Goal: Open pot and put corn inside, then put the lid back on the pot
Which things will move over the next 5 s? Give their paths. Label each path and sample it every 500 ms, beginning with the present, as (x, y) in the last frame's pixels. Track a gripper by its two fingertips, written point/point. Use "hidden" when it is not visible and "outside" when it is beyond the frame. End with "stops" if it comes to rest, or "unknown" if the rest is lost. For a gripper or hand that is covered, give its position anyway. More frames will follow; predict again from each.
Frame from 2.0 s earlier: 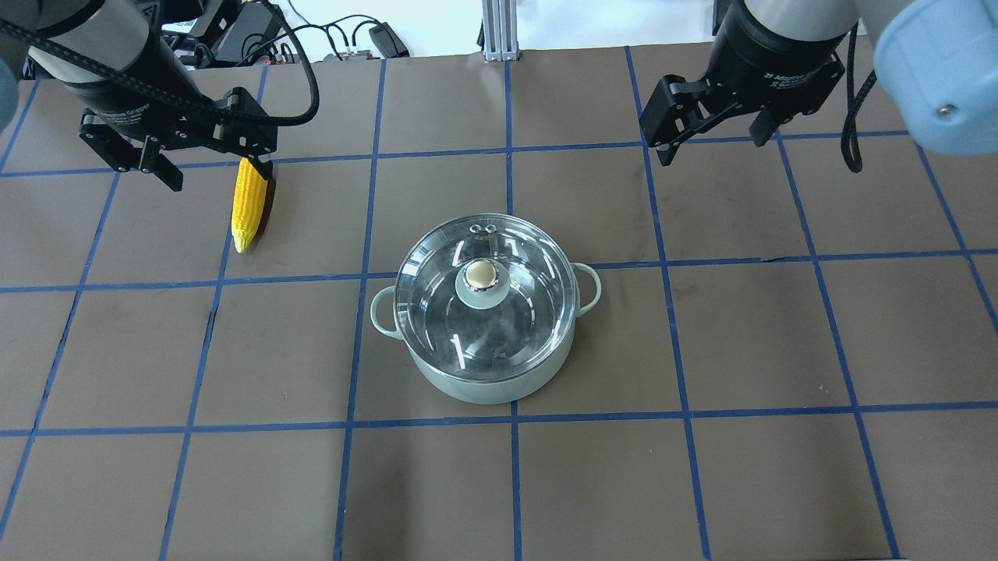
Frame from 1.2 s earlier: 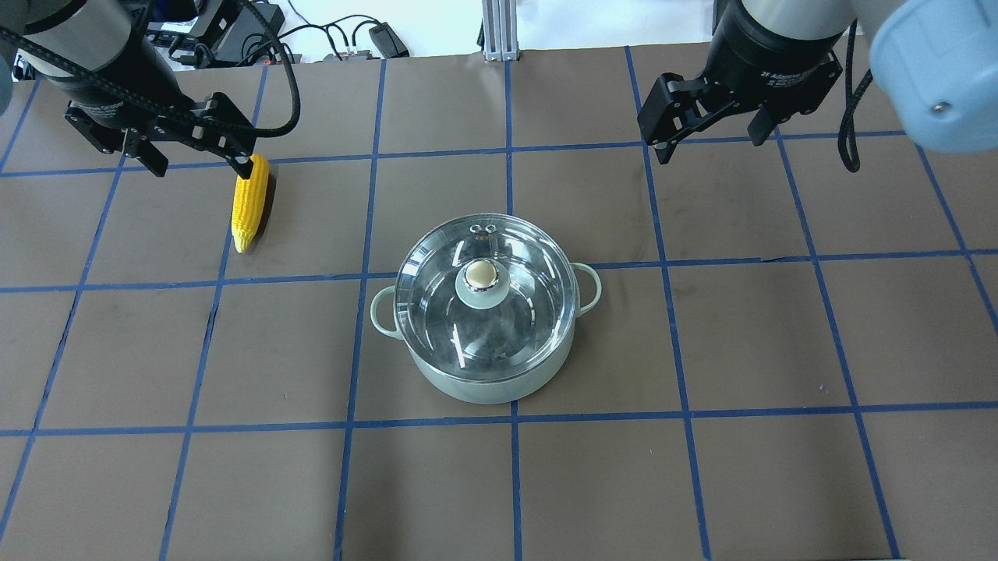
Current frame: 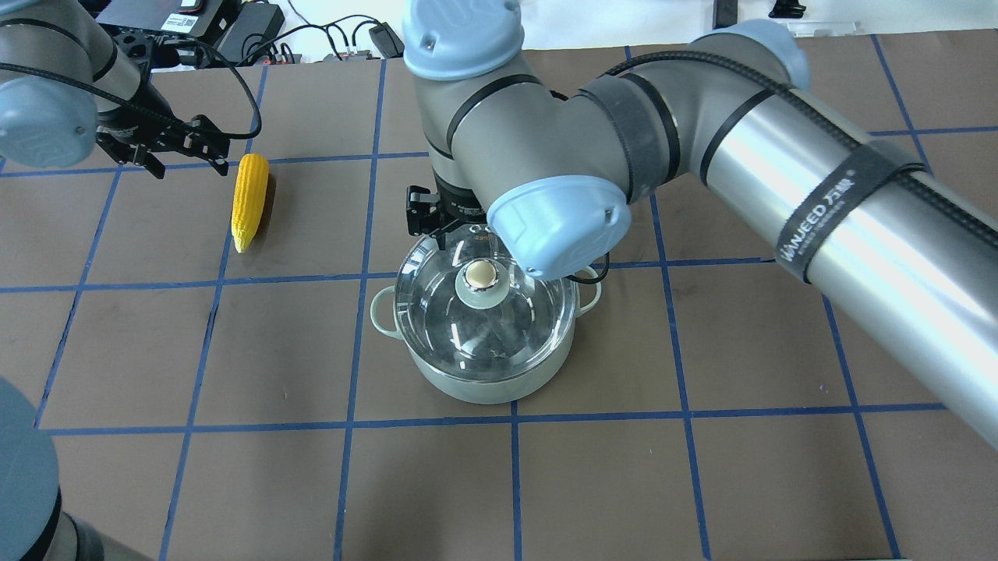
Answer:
yellow corn cob: (249, 203) (249, 203) (249, 203) (246, 202) (234, 191) (250, 182) (283, 174) (335, 177) (418, 215) (463, 270) (491, 292)
glass pot lid with knob: (485, 296) (485, 296) (485, 296) (485, 296) (485, 296) (531, 273) (606, 234) (704, 202) (809, 194) (828, 195) (827, 197)
robot's left gripper: (179, 178)/(235, 174) (202, 192)/(254, 189) (214, 203)/(264, 200) (228, 210)/(262, 208) (227, 202)/(250, 201) (216, 186)/(239, 184) (251, 172)/(272, 168) (325, 178)/(349, 171) (410, 209)/(433, 201) (448, 267)/(471, 260) (484, 290)/(506, 285)
robot's right gripper: (444, 261)/(515, 261) (447, 277)/(516, 278) (452, 279)/(510, 280) (457, 281)/(507, 281) (461, 282)/(503, 281) (464, 267)/(501, 267) (533, 214)/(574, 212) (691, 178)/(734, 171) (804, 172)/(845, 163) (821, 174)/(862, 165) (820, 175)/(861, 166)

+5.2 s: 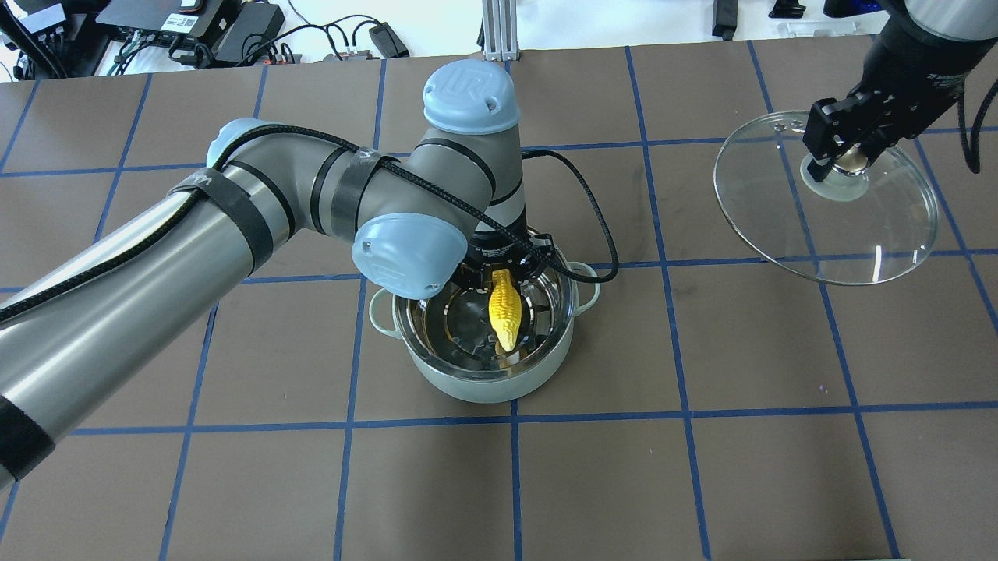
yellow corn cob: (505, 302) (504, 308) (500, 311) (485, 311) (474, 310) (482, 309) stops
glass pot lid with knob: (826, 198) (825, 199) (813, 199) (777, 198) (725, 201) (560, 245) (481, 283) (477, 289) (482, 294) stops
robot's left gripper: (492, 296)/(514, 291) (492, 301)/(516, 298) (473, 293)/(534, 285) (411, 239)/(480, 228) (297, 162)/(371, 154) (222, 137)/(300, 127) (211, 131)/(290, 120) stops
robot's right gripper: (820, 176)/(860, 167) (818, 178)/(859, 169) (818, 177)/(858, 169) (806, 173)/(847, 166) (683, 179)/(726, 176) (528, 226)/(569, 223) (461, 258)/(499, 258) (456, 270)/(493, 271) (462, 280)/(499, 280) stops

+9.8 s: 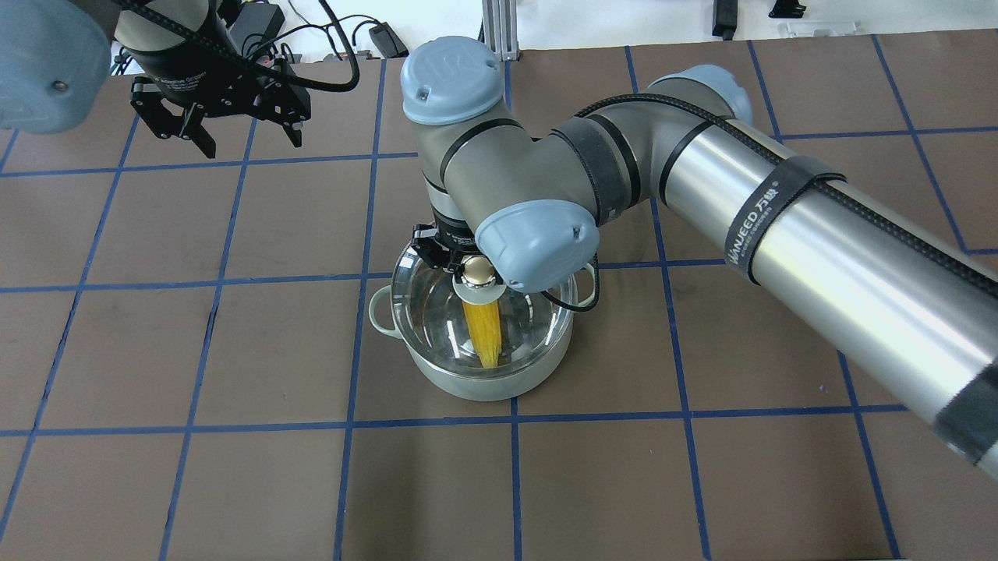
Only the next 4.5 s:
robot's right gripper: (463, 279)/(499, 281) (463, 280)/(499, 281) (462, 279)/(502, 280) (469, 238)/(541, 237) (620, 174)/(703, 159) (689, 167)/(775, 145) stops

